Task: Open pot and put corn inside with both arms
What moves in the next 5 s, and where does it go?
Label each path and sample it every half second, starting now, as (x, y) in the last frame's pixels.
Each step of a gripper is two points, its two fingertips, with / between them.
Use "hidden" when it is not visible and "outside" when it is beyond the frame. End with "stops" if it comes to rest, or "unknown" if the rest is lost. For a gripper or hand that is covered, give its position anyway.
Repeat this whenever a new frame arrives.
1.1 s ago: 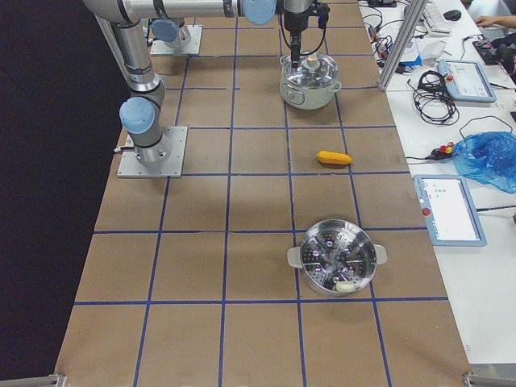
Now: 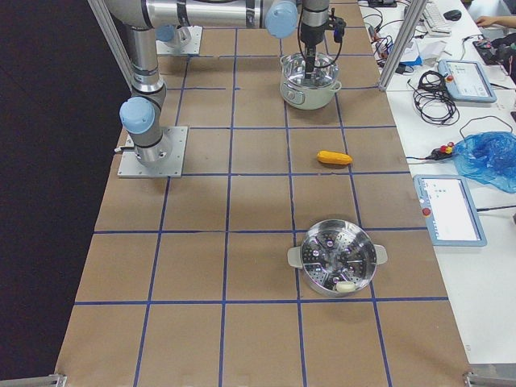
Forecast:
yellow corn cob: (334, 158) (334, 158) (334, 158) (335, 157) (335, 139) (335, 96) (335, 54) (323, 61) (315, 69) (313, 75) (310, 81)
glass pot lid: (310, 69) (310, 69) (310, 69) (310, 69) (310, 61) (309, 40) (307, 18) (309, 29) (310, 36) stops
right gripper: (310, 79)/(310, 73) (328, 126)/(328, 119) (339, 157)/(339, 151) (337, 160)/(336, 155) (335, 145)/(334, 140) (334, 103)/(333, 98) (333, 61)/(332, 56) (322, 67)/(321, 62) (315, 74)/(315, 70) (313, 81)/(313, 76) (310, 85)/(310, 81)
left gripper: outside outside (309, 48)/(309, 42) (311, 60)/(311, 55) (311, 59)/(311, 54) (310, 37)/(310, 32) (308, 14)/(308, 10) (310, 25)/(310, 21) (311, 32)/(311, 28) stops

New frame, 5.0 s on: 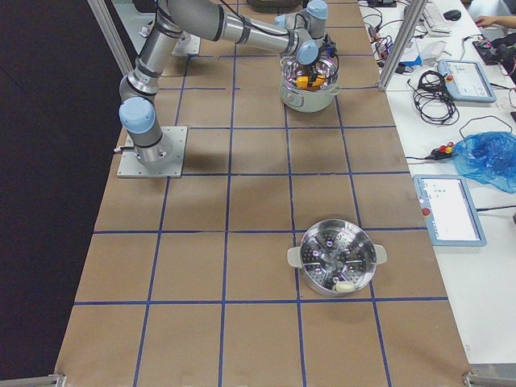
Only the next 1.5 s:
right gripper: (310, 86)/(310, 82) (302, 71)/(302, 66) (294, 56)/(294, 50) (287, 55)/(287, 49)

